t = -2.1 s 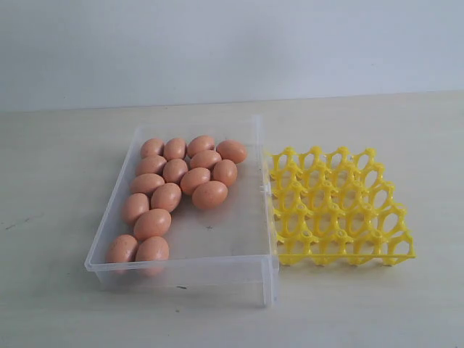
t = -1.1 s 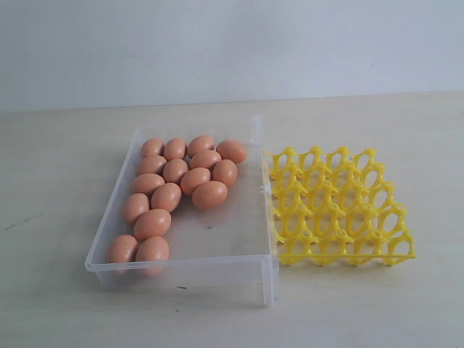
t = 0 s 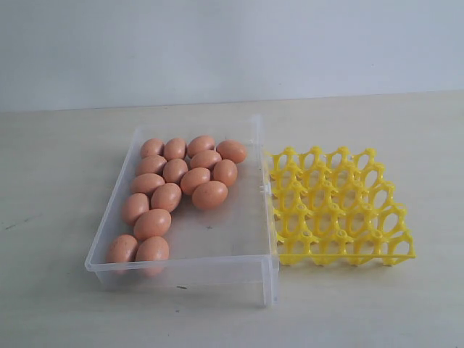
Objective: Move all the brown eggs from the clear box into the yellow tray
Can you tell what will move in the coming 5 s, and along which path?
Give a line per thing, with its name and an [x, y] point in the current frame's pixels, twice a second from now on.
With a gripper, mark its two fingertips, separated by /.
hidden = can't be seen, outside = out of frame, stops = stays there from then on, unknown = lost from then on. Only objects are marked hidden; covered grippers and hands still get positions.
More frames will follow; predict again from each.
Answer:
brown egg: [152, 255] [152, 255] [152, 255] [152, 255] [152, 255] [152, 255] [152, 255] [152, 255] [152, 255] [161, 254] [148, 221]
robot's right gripper: outside outside [392, 86]/[403, 84] [272, 104]/[296, 89] [247, 164]/[251, 160] [143, 242]/[169, 222] [121, 229]/[159, 216] [128, 221]/[166, 209] [141, 242]/[179, 227] [139, 269]/[177, 253] [125, 232]/[157, 215]

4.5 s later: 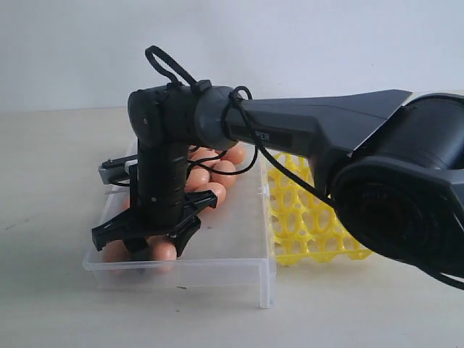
brown egg: [161, 254] [148, 221] hidden [299, 75] [283, 96] hidden hidden [279, 157] stops
robot's right gripper: [139, 269]/[177, 253] [125, 232]/[157, 215] [152, 136]/[186, 117] [277, 78]/[311, 67] [263, 106]/[291, 98] [255, 139]/[280, 131] [264, 144]/[289, 137] [262, 150]/[293, 141] [273, 121]/[276, 120] [166, 191]/[178, 184] [125, 229]/[150, 206]

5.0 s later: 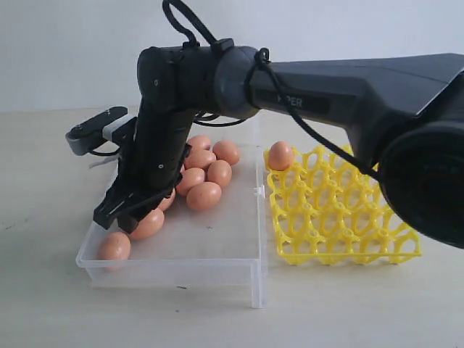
brown egg: [145, 223] [145, 224] [154, 230] [169, 248] [169, 253] [164, 250] [158, 250] [157, 252] [152, 236] [132, 176] hidden
brown egg: [114, 251] [114, 251] [116, 260] [118, 264] stops
robot's right gripper: [125, 229]/[150, 206] [124, 237]/[138, 206] [125, 246]/[137, 215] [141, 255]/[142, 255] [111, 218]/[132, 196] [136, 232]/[164, 214] [137, 257]/[166, 241] [135, 259]/[164, 242] [132, 248]/[159, 230] [105, 173]/[136, 155] [269, 84]/[301, 75]

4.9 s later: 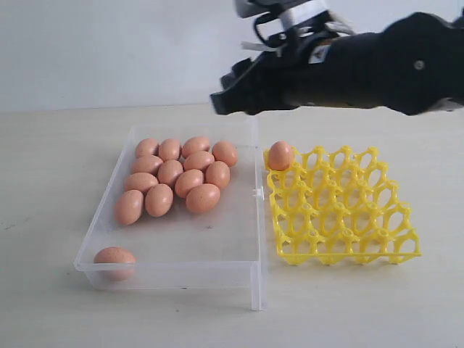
brown egg: hidden [322, 123] [313, 145] [310, 142] [310, 144] [309, 149] [307, 155] [307, 154] [307, 154] hidden hidden
robot's right gripper: [219, 85]/[252, 72] [305, 110]/[334, 108] [296, 134]/[323, 132] [294, 132]/[321, 129] [294, 131]/[321, 131] [294, 137]/[321, 136] [291, 137]/[325, 136] [157, 196]/[157, 195] [110, 266]/[133, 249] [94, 262]/[118, 242] [92, 268]/[117, 243]

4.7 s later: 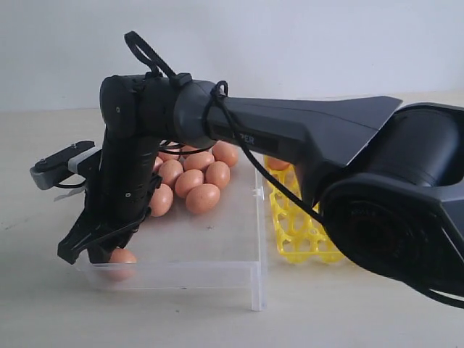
brown egg: [117, 264] [122, 261] [156, 237] [235, 180] [314, 124] [332, 135] [349, 146] [344, 147] [341, 151] [338, 154] [338, 154]
robot's right gripper: [96, 265]/[118, 245] [96, 275]/[122, 249] [98, 275]/[122, 251] [105, 179]/[135, 157] [285, 105]/[317, 95] [314, 113]/[343, 107] [329, 133]/[357, 128] [325, 135]/[352, 131] [319, 128]/[346, 123] [312, 131]/[343, 126] [271, 122]/[273, 122]

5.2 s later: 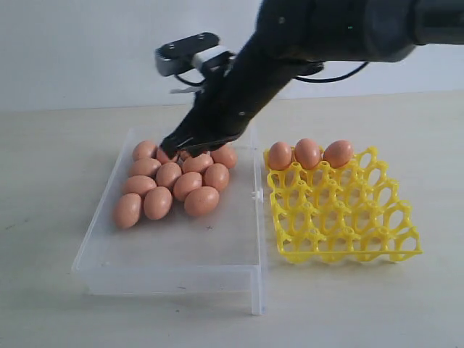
brown egg: [157, 203] [156, 201] [160, 202] [165, 204] [157, 188] [149, 173] hidden [378, 130] [372, 136] [369, 144] [367, 151]
robot's right gripper: [195, 148]/[195, 148] [126, 197]/[158, 192] [127, 186]/[160, 185] [148, 200]/[178, 197] [146, 206]/[175, 202] [118, 179]/[148, 169] [281, 113]/[313, 108] [359, 121]/[389, 119] [353, 129]/[382, 127] [352, 132]/[381, 130] [351, 134]/[381, 133]

